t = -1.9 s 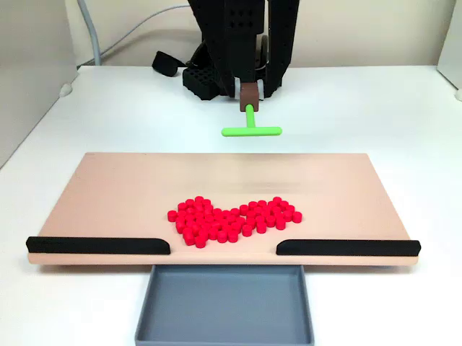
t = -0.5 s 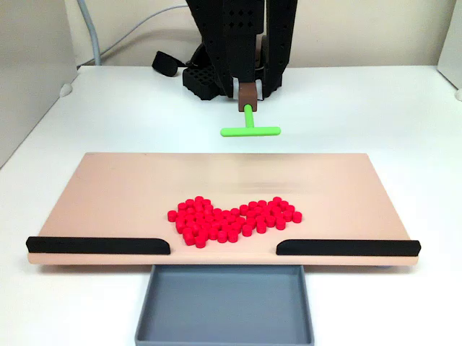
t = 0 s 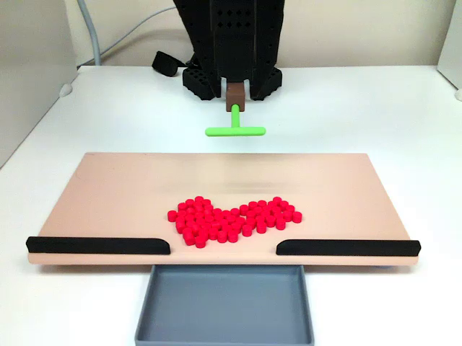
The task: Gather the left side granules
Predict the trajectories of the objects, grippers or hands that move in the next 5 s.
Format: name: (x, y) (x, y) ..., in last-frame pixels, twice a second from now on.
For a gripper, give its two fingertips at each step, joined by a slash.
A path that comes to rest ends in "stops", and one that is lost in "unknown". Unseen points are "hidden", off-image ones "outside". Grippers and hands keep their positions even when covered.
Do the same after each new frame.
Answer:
green T-shaped pusher with brown handle: (235, 113) (214, 115) (254, 119) (294, 131) (323, 135) (336, 150) (348, 164) (349, 174) (350, 184) (351, 193) (354, 202)
gripper: (224, 98)/(240, 98) (210, 98)/(226, 99) (258, 101)/(274, 103) (321, 112)/(336, 116) (344, 115)/(354, 122) (370, 137)/(376, 145) (377, 152)/(381, 161) (380, 164)/(385, 174) (381, 176)/(386, 185) (380, 180)/(386, 189) (383, 189)/(388, 199)

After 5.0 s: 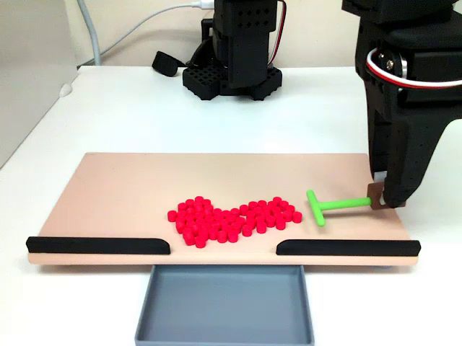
green T-shaped pusher with brown handle: (354, 202) (349, 208) (347, 211) (345, 212) (343, 213) (341, 214) (336, 215) (329, 215) (323, 216) (316, 217) (309, 218)
gripper: (383, 189)/(388, 199) (376, 197)/(381, 207) (372, 201)/(377, 212) (366, 206)/(370, 217) (366, 209)/(370, 220) (359, 212)/(362, 223) (350, 214)/(353, 225) (343, 215)/(346, 226) (340, 216)/(342, 227) (333, 217)/(335, 228) (323, 218)/(325, 230)

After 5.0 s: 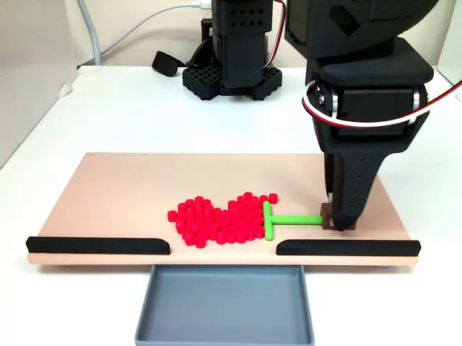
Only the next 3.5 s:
green T-shaped pusher with brown handle: (309, 218) (305, 219) (298, 218) (291, 178) (278, 149) (256, 135) (233, 121) (228, 115)
gripper: (323, 218)/(325, 230) (318, 219)/(320, 230) (326, 209)/(328, 220) (340, 173)/(344, 182) (274, 120)/(287, 125) (178, 100)/(194, 101) (212, 99)/(229, 100) (222, 99)/(239, 100)

